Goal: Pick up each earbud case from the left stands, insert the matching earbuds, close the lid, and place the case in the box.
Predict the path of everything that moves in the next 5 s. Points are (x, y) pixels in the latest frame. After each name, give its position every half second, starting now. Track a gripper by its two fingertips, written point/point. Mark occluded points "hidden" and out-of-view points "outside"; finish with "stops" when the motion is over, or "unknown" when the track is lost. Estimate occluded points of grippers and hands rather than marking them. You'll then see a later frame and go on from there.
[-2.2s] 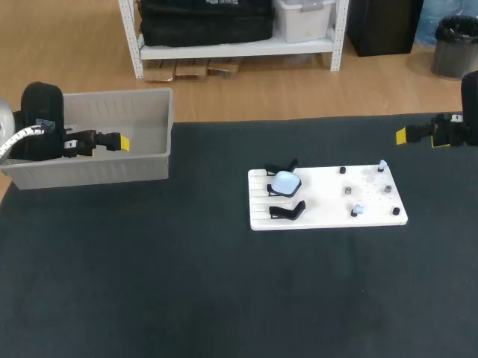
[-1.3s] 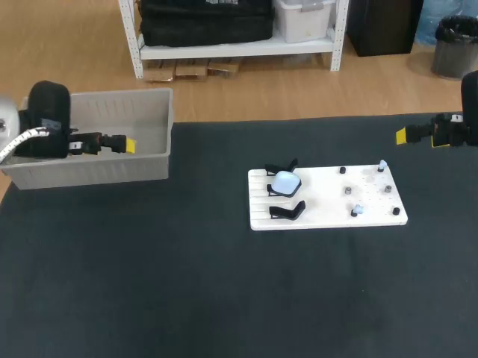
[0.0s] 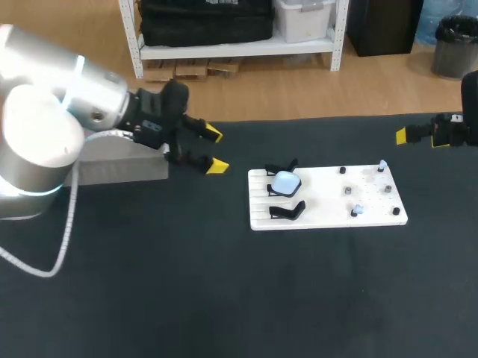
light blue earbud case: (286, 183) (286, 183) (286, 183) (286, 183) (286, 183) (286, 183) (286, 183) (286, 183) (286, 182) (282, 175) (281, 167)
robot's left gripper: (219, 139)/(225, 167) (242, 155)/(242, 185) (252, 171)/(251, 193) (266, 173)/(266, 191) (273, 175)/(272, 190) (277, 176)/(277, 189) (279, 178)/(278, 191) (280, 179)/(280, 191) (282, 181)/(282, 190) (280, 176)/(279, 183) (279, 165)/(278, 172)

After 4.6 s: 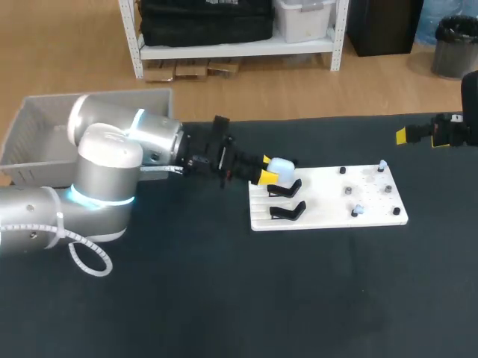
light blue earbud case: (280, 171) (281, 166) (281, 166) (287, 167) (293, 167) (294, 167) stops
robot's left gripper: (278, 171)/(277, 178) (279, 165)/(278, 173) (278, 165)/(278, 173) (285, 166)/(284, 174) (291, 166)/(291, 175) (293, 167)/(293, 176) stops
robot's right gripper: (400, 141)/(432, 144) (400, 141)/(432, 144) (400, 141)/(432, 144) (400, 146)/(432, 148) (387, 171)/(420, 168) (367, 187)/(402, 180) (349, 186)/(384, 176) (315, 186)/(351, 175) (300, 182)/(337, 173) (298, 178)/(335, 171) (299, 174)/(337, 167)

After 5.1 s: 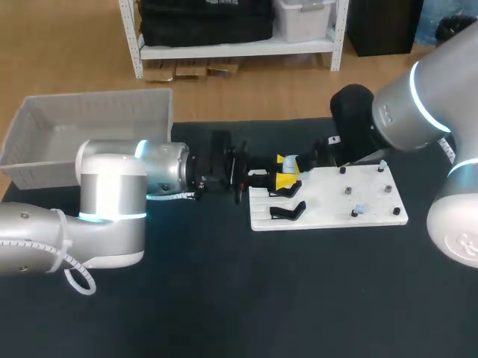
robot's right gripper: (300, 172)/(337, 165) (302, 153)/(339, 147) (349, 150)/(387, 134) (371, 164)/(410, 140) (370, 172)/(408, 149) (377, 167)/(404, 151) (377, 169)/(395, 160) (378, 169)/(392, 162) (378, 172)/(391, 166) stops

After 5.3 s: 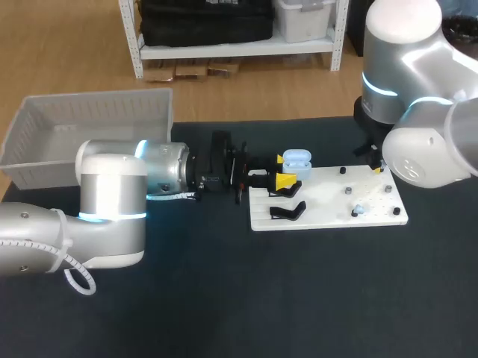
light blue earbud: (382, 165) (382, 165) hidden (372, 147) (373, 150) (360, 152) (339, 152) (318, 150) (313, 150) (312, 156) (310, 160)
robot's right gripper: (379, 171)/(389, 166) (382, 169)/(388, 166) (389, 155)/(396, 152) (380, 157)/(388, 153) (368, 157)/(377, 153) (351, 161)/(361, 160) (317, 157)/(326, 159) (313, 147)/(322, 150) (309, 153)/(317, 156) (310, 159)/(319, 162) (308, 163)/(317, 166)

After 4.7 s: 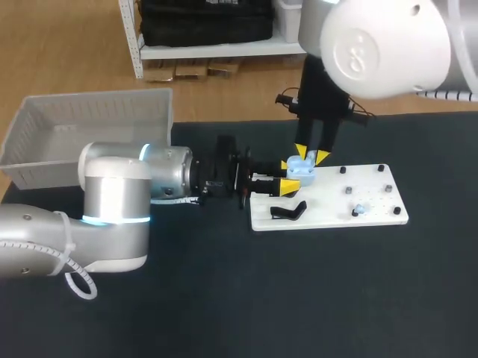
light blue earbud: (311, 158) (310, 161) (308, 163) (308, 164) (308, 164) (308, 164) (308, 165) (308, 166) (307, 169) stops
robot's right gripper: (309, 160)/(318, 163) (308, 164)/(317, 166) (309, 165)/(317, 168) (306, 167)/(314, 169) (306, 167)/(315, 169) (307, 167)/(315, 169) (307, 168)/(315, 171) (306, 170)/(314, 172) (301, 171)/(315, 175) (303, 155)/(325, 163) (338, 169)/(365, 179)

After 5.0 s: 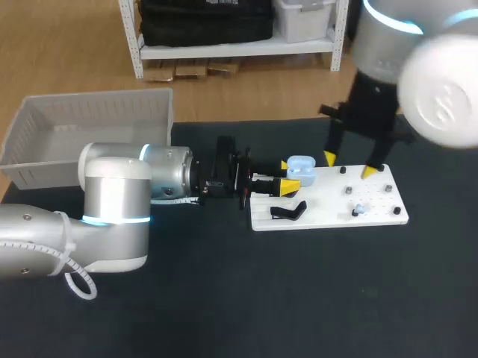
robot's right gripper: (335, 167)/(363, 177) (357, 193)/(379, 205) (354, 207)/(376, 218) (354, 205)/(372, 214) (357, 208)/(373, 216) (356, 211)/(369, 217) (356, 211)/(365, 215) stops

